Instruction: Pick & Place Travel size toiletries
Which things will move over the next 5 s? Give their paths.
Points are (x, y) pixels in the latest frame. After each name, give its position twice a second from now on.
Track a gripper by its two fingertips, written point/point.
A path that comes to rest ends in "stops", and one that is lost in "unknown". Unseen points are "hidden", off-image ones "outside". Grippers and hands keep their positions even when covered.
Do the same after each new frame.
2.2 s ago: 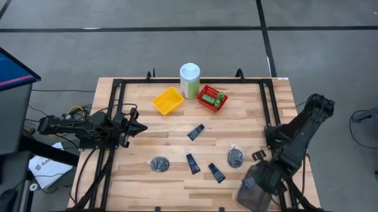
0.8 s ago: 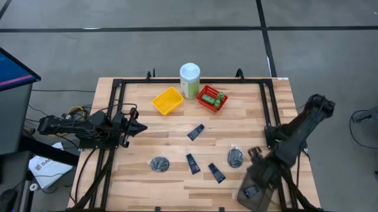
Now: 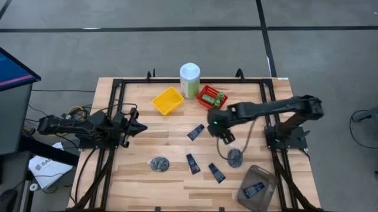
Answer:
dark blue toiletry tube: (196, 132) (196, 132) (195, 132) (195, 130) (197, 126) (220, 137) (245, 162) (252, 182) (251, 184) (248, 183) (247, 182)
robot's right gripper: (215, 132)/(211, 124) (201, 130)/(196, 123) (205, 133)/(200, 126) (202, 130)/(200, 127) (204, 124)/(202, 120) (230, 140)/(228, 134) (258, 166)/(255, 160) (266, 181)/(262, 175) (263, 184)/(258, 179) (262, 182)/(256, 176) (257, 172)/(252, 164)

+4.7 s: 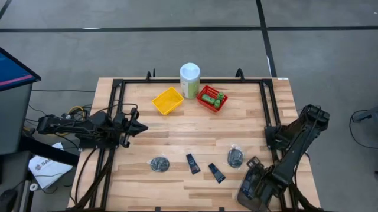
robot's left gripper: (148, 127)/(148, 128) (147, 127)/(147, 128) (147, 127)/(147, 128) (147, 127)/(147, 127) (147, 127)/(147, 127) (148, 128)/(148, 128) (149, 128)/(149, 128) (149, 128)/(149, 128) (149, 128)/(148, 128) (135, 121)/(135, 122) (133, 120)/(133, 121)
robot's right gripper: (264, 180)/(257, 173) (242, 163)/(240, 153) (220, 160)/(223, 151) (207, 167)/(211, 157) (207, 167)/(214, 158) (207, 171)/(215, 162) (210, 168)/(213, 163) (208, 166)/(211, 162) (214, 159)/(218, 154) (233, 163)/(238, 160) (252, 184)/(256, 180)

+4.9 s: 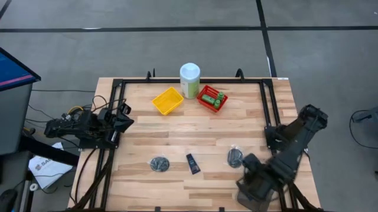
dark blue toiletry tube: (193, 164) (193, 164) (193, 164) (193, 164) (193, 164) (193, 164) (193, 164) (193, 164) (198, 162) (201, 160) (201, 160)
robot's left gripper: (133, 120)/(133, 121) (133, 120)/(133, 121) (133, 120)/(133, 121) (133, 120)/(133, 121) (133, 120)/(133, 121) (148, 130)/(147, 131) stops
robot's right gripper: (247, 179)/(252, 176) (256, 190)/(261, 187) (253, 193)/(258, 189) (251, 192)/(260, 187) (245, 188)/(255, 182) (228, 179)/(238, 172) (188, 157)/(196, 152) (186, 166)/(194, 160) (183, 165)/(190, 158) (196, 154)/(204, 147) (199, 155)/(207, 150)

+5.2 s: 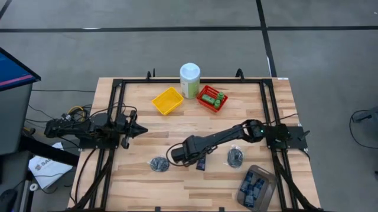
dark blue toiletry tube: (201, 160) (201, 160) (205, 162) (205, 165) (206, 168) hidden hidden hidden (214, 175) stops
robot's right gripper: (197, 157)/(206, 151) (197, 156)/(206, 151) (198, 161)/(207, 156) (196, 165)/(200, 161) (195, 166)/(198, 162) (211, 176)/(215, 172) (219, 170)/(221, 169) (214, 174)/(220, 170) (211, 179)/(219, 175) (212, 177)/(216, 175) (214, 175)/(217, 173)

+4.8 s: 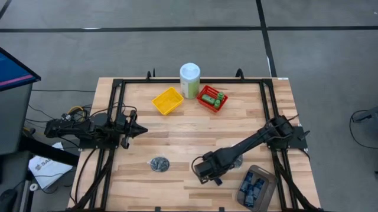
dark blue toiletry tube: (215, 176) hidden hidden hidden hidden (263, 193) stops
robot's left gripper: (147, 130)/(147, 130) (147, 130)/(147, 130) (147, 130)/(147, 130) (147, 130)/(147, 130) (147, 130)/(147, 130) (147, 130)/(147, 130) (147, 130)/(147, 130) (147, 128)/(147, 128) (142, 123)/(142, 123) (140, 118)/(140, 118) (140, 108)/(138, 111)
robot's right gripper: (212, 177)/(215, 175) (233, 172)/(237, 171) (251, 184)/(254, 183) (258, 190)/(261, 189) (254, 185)/(263, 183) (242, 152)/(251, 149) (232, 123)/(238, 117) (252, 100)/(253, 98) (249, 105)/(249, 105) (249, 124)/(251, 123) (243, 142)/(251, 139)

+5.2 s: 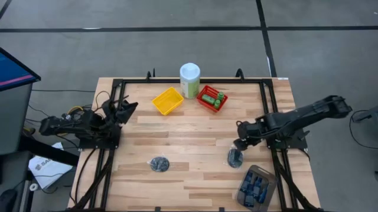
plastic-wrapped dark round soap: (235, 157) (235, 158) (234, 158) (229, 154) (217, 133) (211, 119) (211, 120) (211, 120) (211, 120) (211, 120) (208, 116)
robot's left gripper: (138, 103)/(135, 107) (143, 102)/(140, 107) (143, 102)/(141, 107) (144, 102)/(142, 106) (166, 108)/(164, 114) (186, 104)/(185, 110) (199, 105)/(198, 111) (208, 106)/(206, 111) (211, 111)/(209, 116) (211, 112)/(209, 115) (210, 113)/(210, 113)
robot's right gripper: (239, 148)/(246, 144) (236, 153)/(243, 150) (239, 154)/(241, 153) (235, 152)/(235, 152) (221, 128)/(221, 128) (218, 116)/(218, 116) stops

